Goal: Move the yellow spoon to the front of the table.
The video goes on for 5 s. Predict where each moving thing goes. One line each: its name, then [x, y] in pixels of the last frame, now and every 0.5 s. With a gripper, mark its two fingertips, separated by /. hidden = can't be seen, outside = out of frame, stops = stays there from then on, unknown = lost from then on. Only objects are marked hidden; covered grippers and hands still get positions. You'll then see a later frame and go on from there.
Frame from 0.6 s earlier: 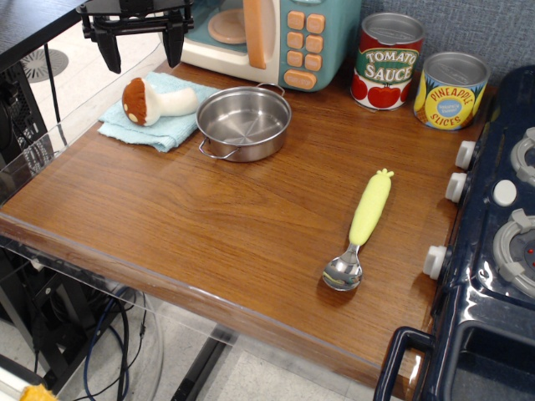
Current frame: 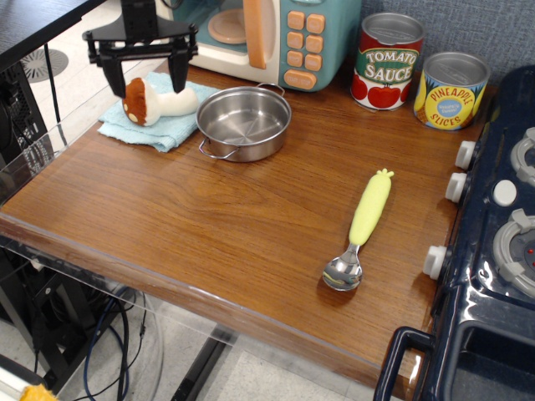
yellow-handled metal spoon: [360, 231] [360, 231] [360, 231] [360, 231] [360, 231] [359, 228] [346, 235] [319, 204] [262, 171] [201, 157] [163, 183]
black two-finger gripper: [120, 97]/[179, 92] [185, 120]/[245, 122] [250, 143]/[312, 151] [316, 167]/[378, 181] [348, 201]/[410, 220] [361, 204]/[398, 216] [350, 210]/[383, 220] [315, 175]/[350, 180] [233, 147]/[266, 140] [147, 143]/[176, 125] [109, 171]/[135, 155]

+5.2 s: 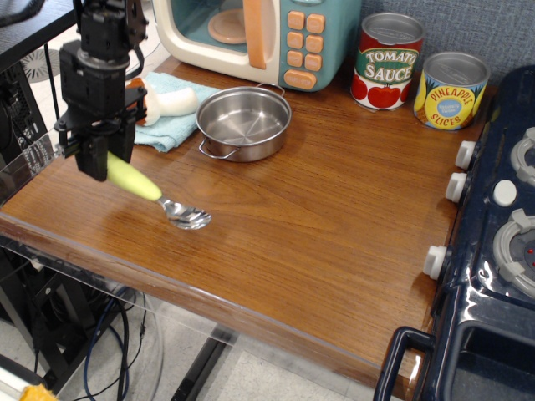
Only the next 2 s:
yellow-handled metal spoon: [150, 192] [149, 202] stops
black two-finger gripper: [98, 180]/[122, 165] [99, 193]/[122, 179] [98, 201]/[123, 185] [90, 187]/[125, 165] [86, 179]/[126, 152]

